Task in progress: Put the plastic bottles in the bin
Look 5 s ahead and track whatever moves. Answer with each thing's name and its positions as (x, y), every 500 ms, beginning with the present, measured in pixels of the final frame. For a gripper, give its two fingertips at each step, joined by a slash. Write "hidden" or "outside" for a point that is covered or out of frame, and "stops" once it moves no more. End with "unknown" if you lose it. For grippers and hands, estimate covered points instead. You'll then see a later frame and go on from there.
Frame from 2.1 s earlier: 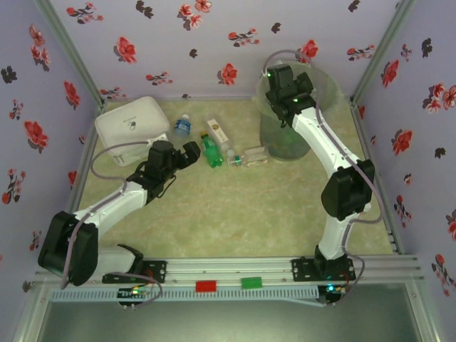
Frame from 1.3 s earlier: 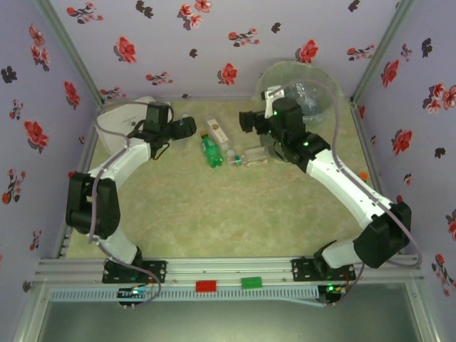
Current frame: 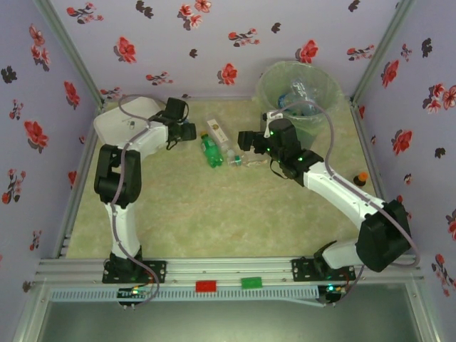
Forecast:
blue-label water bottle: (182, 132) (183, 135) (185, 138) (191, 139) (201, 138) (207, 137) (213, 130) (259, 96) hidden hidden hidden
robot's left gripper: (172, 136)/(190, 134) (172, 146)/(189, 145) (175, 145)/(188, 144) (177, 147)/(190, 146) (194, 154)/(206, 155) (202, 152)/(213, 155) (202, 150)/(219, 153) (177, 144)/(199, 141) (167, 155)/(188, 146) (167, 156)/(188, 147) (172, 156)/(192, 146)
robot's right gripper: (243, 134)/(268, 134) (244, 134)/(269, 134) (245, 133)/(270, 133) (233, 125)/(256, 126) (213, 119)/(230, 123) (202, 121)/(213, 125) (204, 123)/(212, 124) (251, 82)/(265, 80) (282, 66)/(297, 63) (274, 84)/(291, 76) (265, 77)/(295, 66)

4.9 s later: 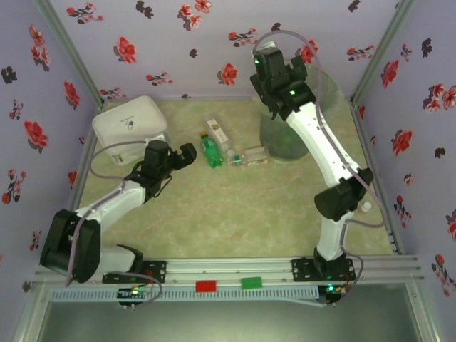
green bottle with yellow cap: (211, 150) (211, 150) (210, 151) (205, 152) (204, 146) (206, 131) (213, 130) (225, 121) (257, 95) hidden (311, 71)
robot's left gripper: (170, 157)/(191, 148) (188, 148)/(208, 139) (198, 156)/(219, 150) (199, 159)/(213, 157) (193, 156)/(205, 154) (203, 139)/(213, 141) (211, 141)/(221, 144) (205, 139)/(225, 145) (167, 148)/(188, 141) (167, 152)/(187, 143) (169, 153)/(189, 145)
robot's right gripper: (266, 77)/(294, 65) (247, 118)/(275, 113) (248, 125)/(275, 124) (248, 126)/(274, 124) (238, 126)/(263, 125) (216, 119)/(235, 120) (206, 120)/(217, 122) (211, 119)/(219, 120) (269, 69)/(284, 71) (314, 65)/(332, 66) (308, 72)/(324, 69)

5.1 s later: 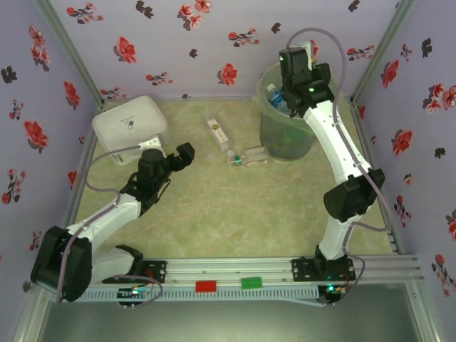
green bottle with yellow cap: (311, 71) (309, 87) (311, 92) (314, 97) (316, 102) stops
clear bottle with white label: (219, 135) (219, 135) (219, 135) (219, 135) (219, 135) (219, 135) (219, 135) (219, 135) (219, 135) (219, 134) (223, 107)
robot's left gripper: (169, 154)/(188, 145) (168, 153)/(187, 144) (168, 153)/(188, 144) (169, 154)/(188, 145) (169, 153)/(188, 144) (168, 152)/(187, 143) (158, 150)/(177, 139) (151, 152)/(168, 139) (149, 158)/(164, 144) stops
robot's right gripper: (307, 74)/(323, 71) (303, 85)/(325, 79) (303, 81)/(333, 76) (314, 86)/(345, 89) (299, 93)/(326, 98) (302, 87)/(330, 93) (261, 99)/(290, 99) (225, 143)/(249, 137) (214, 140)/(234, 129) (217, 145)/(229, 138) (213, 131)/(223, 126)

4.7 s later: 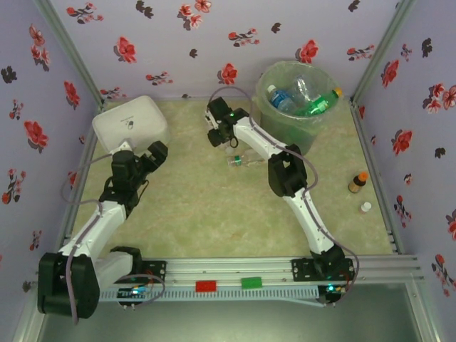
clear bottle with white label: (218, 133) (226, 90) (259, 79) (286, 81) (289, 82) (287, 86) (285, 90) stops
robot's left gripper: (146, 160)/(162, 145) (146, 159)/(161, 145) (158, 154)/(175, 143) (178, 150)/(196, 143) (181, 148)/(199, 141) (181, 146)/(200, 139) (159, 148)/(176, 137) (154, 160)/(171, 148) (153, 165)/(169, 152) (152, 166)/(168, 153) (149, 162)/(166, 149)
robot's right gripper: (215, 141)/(225, 136) (214, 107)/(226, 102) (253, 88)/(268, 84) (285, 93)/(300, 91) (284, 97)/(304, 92) (284, 95)/(314, 90) (259, 136)/(285, 140) (242, 151)/(262, 164) (250, 148)/(264, 166) (248, 149)/(259, 162) (252, 148)/(262, 155)

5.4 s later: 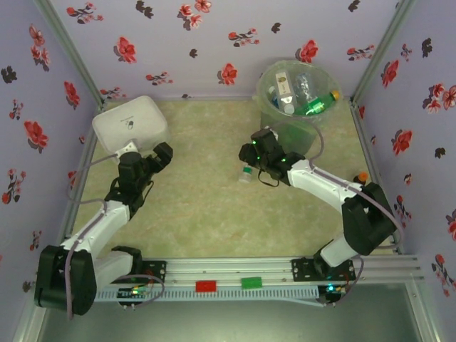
clear bottle with white label: (284, 90) (284, 90) (284, 90) (284, 90) hidden (284, 90) (282, 91) (280, 91) (275, 90) stops
clear bottle with green neck band: (251, 161) (248, 173) (248, 182) (256, 150) (264, 90) hidden hidden (304, 93) (297, 92) stops
robot's left gripper: (150, 159)/(166, 146) (156, 160)/(172, 148) (157, 160)/(173, 148) (156, 160)/(172, 147) (156, 157)/(172, 145) (158, 153)/(174, 142) (157, 153)/(174, 141) (157, 153)/(173, 142) (157, 153)/(173, 142) (149, 153)/(166, 141) (126, 157)/(145, 143)
robot's right gripper: (245, 152)/(256, 157) (240, 177)/(250, 178) (240, 181)/(257, 181) (238, 156)/(250, 155) (273, 76)/(288, 76) (309, 69)/(324, 71) (296, 81)/(310, 82) (297, 79)/(325, 86) (298, 78)/(319, 83) (282, 83)/(301, 87) (297, 126)/(325, 130)

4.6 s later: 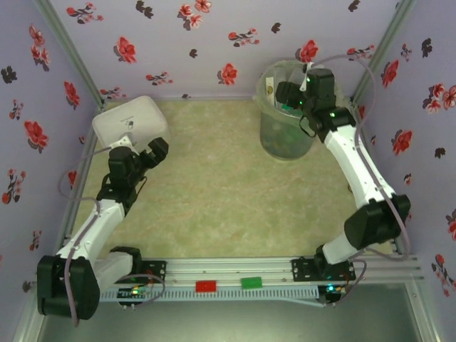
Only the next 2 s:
robot's left gripper: (146, 153)/(162, 141) (122, 157)/(142, 143) (109, 169)/(133, 157) (113, 170)/(137, 162) (122, 161)/(147, 158)
robot's right gripper: (283, 88)/(304, 92) (295, 139)/(323, 143) (292, 161)/(317, 162) (313, 158)/(338, 163) (310, 157)/(334, 162)

